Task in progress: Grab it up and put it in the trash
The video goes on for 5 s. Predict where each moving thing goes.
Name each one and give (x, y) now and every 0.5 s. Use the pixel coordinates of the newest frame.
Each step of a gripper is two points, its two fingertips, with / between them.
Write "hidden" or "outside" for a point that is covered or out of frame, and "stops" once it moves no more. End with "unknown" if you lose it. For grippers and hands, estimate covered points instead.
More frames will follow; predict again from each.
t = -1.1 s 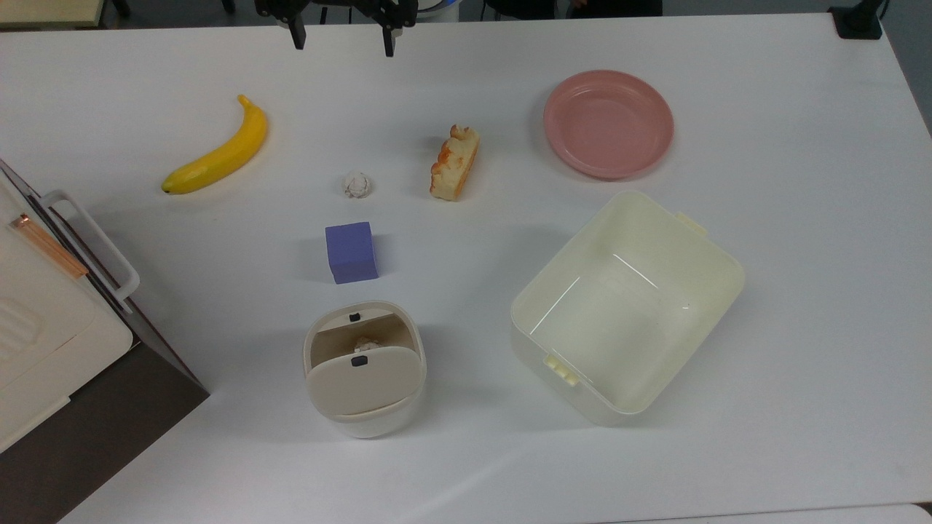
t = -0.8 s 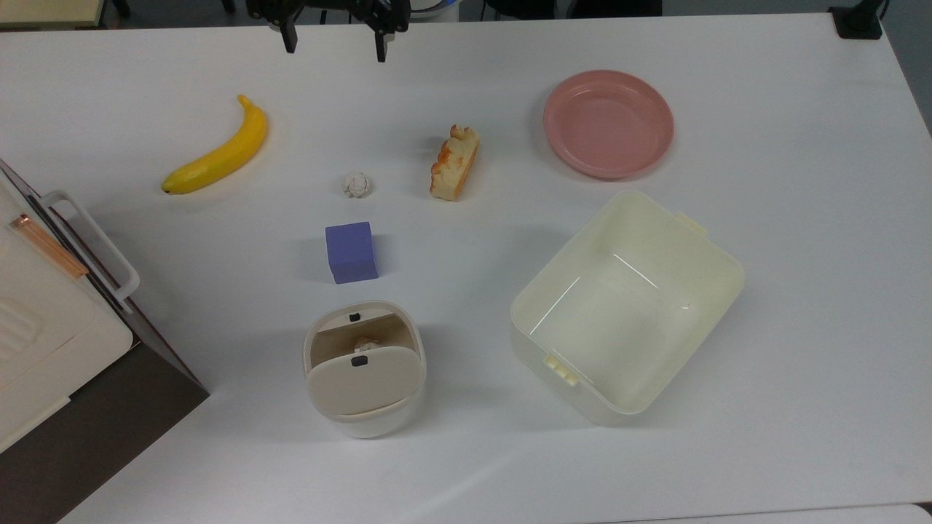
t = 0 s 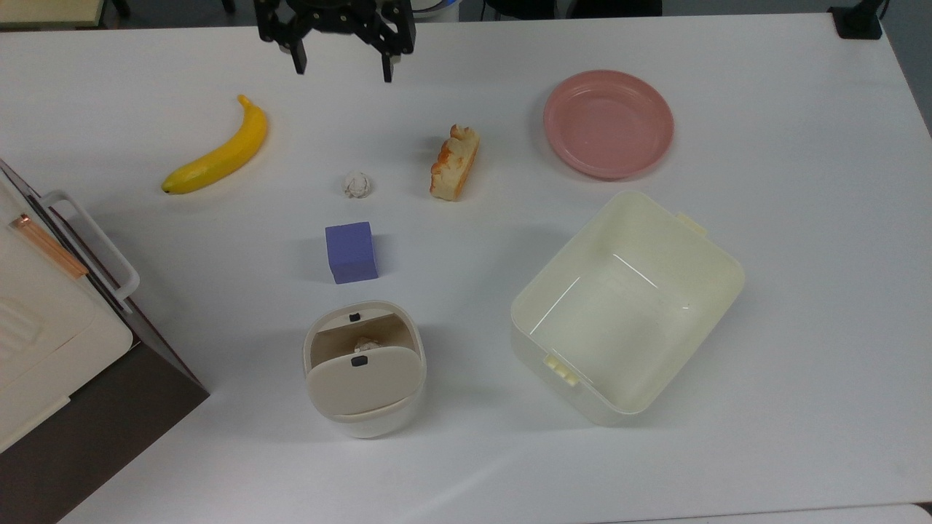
crumpled white paper ball: (357, 185) (357, 185) (357, 185) (357, 185) (354, 185) (345, 189) (356, 208) (334, 265) (319, 309) hidden hidden
gripper: (306, 69)/(384, 76) (340, 109)/(414, 114) (338, 137)/(403, 142) (323, 168)/(382, 173) (312, 179)/(368, 185) (332, 186)/(345, 187) (350, 209)/(363, 211) (334, 260)/(346, 266) (316, 312)/(341, 333) (311, 264)/(377, 302) (264, 66)/(347, 77)

